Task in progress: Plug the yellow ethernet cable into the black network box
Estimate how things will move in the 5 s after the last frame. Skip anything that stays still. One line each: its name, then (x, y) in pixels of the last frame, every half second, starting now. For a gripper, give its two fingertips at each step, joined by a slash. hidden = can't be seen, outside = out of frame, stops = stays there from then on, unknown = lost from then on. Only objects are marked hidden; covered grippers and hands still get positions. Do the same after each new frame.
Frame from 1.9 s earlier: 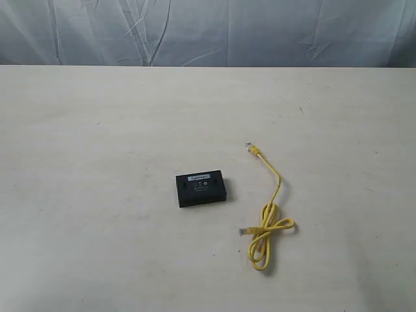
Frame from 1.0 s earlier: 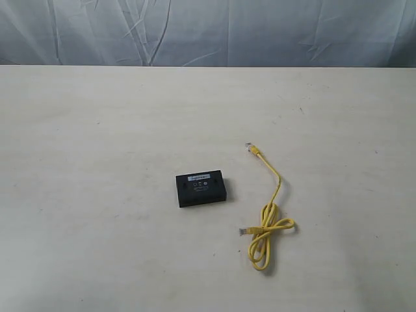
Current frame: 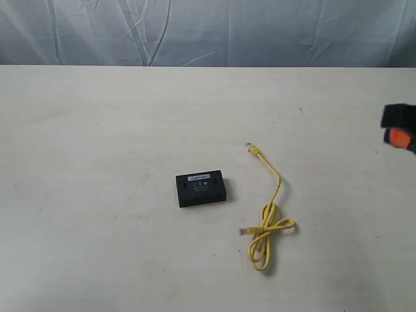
yellow ethernet cable: (266, 221) (266, 221) (266, 221) (266, 221) (263, 220) (257, 219) (250, 218) (250, 218) (250, 215) (268, 190) (292, 161)
robot's right gripper: (398, 129)/(398, 129) (312, 190)/(312, 190) (279, 216)/(279, 216) (249, 216)/(288, 219) (246, 228)/(282, 234) (251, 228)/(267, 230) (287, 192)/(288, 192) (248, 216)/(278, 217) (247, 232)/(261, 232) (330, 135)/(347, 128) (331, 119)/(341, 107)

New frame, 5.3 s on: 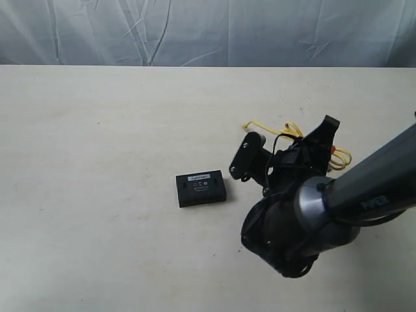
yellow ethernet cable: (306, 144) (307, 152) (308, 157) (308, 159) (308, 161) (313, 160) (286, 167) (248, 177) (237, 185) stops
robot's right gripper: (307, 151)/(314, 139) (302, 177)/(322, 146) (301, 158)/(339, 135) (336, 160)/(368, 157) (318, 165)/(347, 166) (324, 181)/(333, 181) (250, 176)/(256, 179) (254, 185)/(268, 199) (263, 166)/(284, 181) (225, 196)/(256, 183) (223, 209)/(252, 192)

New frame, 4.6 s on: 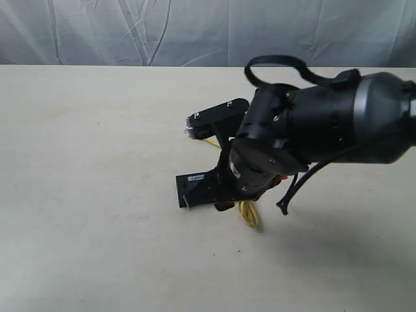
yellow ethernet cable: (237, 185) (237, 185) (232, 181) (255, 151) (267, 170) (276, 176) (281, 173) (281, 174) (281, 174) (285, 174) (305, 172)
robot's right gripper: (219, 198)/(249, 183) (223, 210)/(251, 193) (240, 196)/(246, 193) (254, 153)/(260, 152) (300, 177)/(304, 180) (297, 185)/(307, 192) (304, 157)/(330, 169) (258, 129)/(276, 129) (238, 131)/(255, 130) (245, 141)/(250, 141) (258, 140)/(259, 139)

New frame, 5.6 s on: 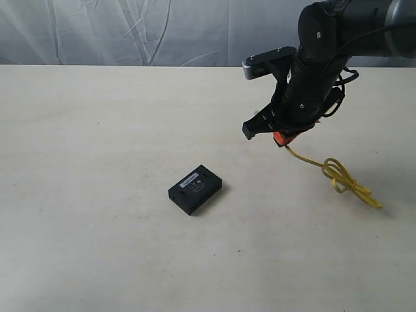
yellow ethernet cable: (330, 170) (330, 172) (334, 180) (332, 182) (329, 183) (326, 184) (316, 203) (309, 217) (307, 219) (306, 224) (303, 220)
robot's left gripper: outside outside outside outside outside (70, 120)/(70, 120) (155, 144)/(155, 144) (183, 164)/(183, 165) (192, 177)/(192, 177) (194, 187)/(194, 187) (194, 187)/(194, 187)
robot's right gripper: (279, 142)/(281, 142) (280, 144)/(282, 143) (282, 155)/(284, 154) (281, 162)/(282, 161) (270, 167)/(271, 166) (268, 168)/(270, 168) (259, 197)/(260, 195) (250, 225)/(251, 223) (246, 222)/(247, 220) (245, 232)/(246, 230) (241, 225)/(242, 223)

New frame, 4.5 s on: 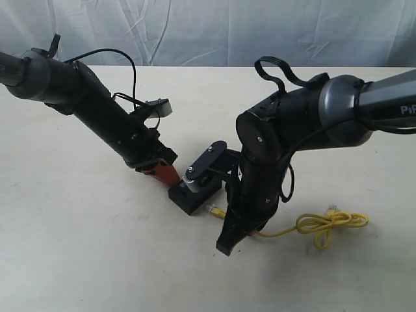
yellow ethernet cable: (306, 224) (303, 220) (296, 222) (299, 220) stops
robot's right gripper: (245, 232)/(246, 230) (241, 225)/(242, 223) (235, 229)/(236, 228) (238, 226)/(239, 225) (240, 225)/(241, 224) (239, 225)/(240, 223) (239, 227)/(240, 226) (242, 223)/(243, 221) (233, 218)/(234, 217) (229, 218)/(232, 214) (214, 213)/(232, 192)

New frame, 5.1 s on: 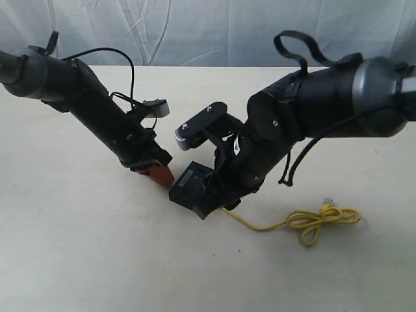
robot's left gripper: (189, 188)/(189, 188) (134, 114)/(134, 114) (5, 65)/(6, 65) outside outside outside outside outside outside outside outside
robot's right gripper: (213, 205)/(232, 184) (276, 132)/(276, 132) (394, 81)/(394, 81) outside outside outside outside outside stops

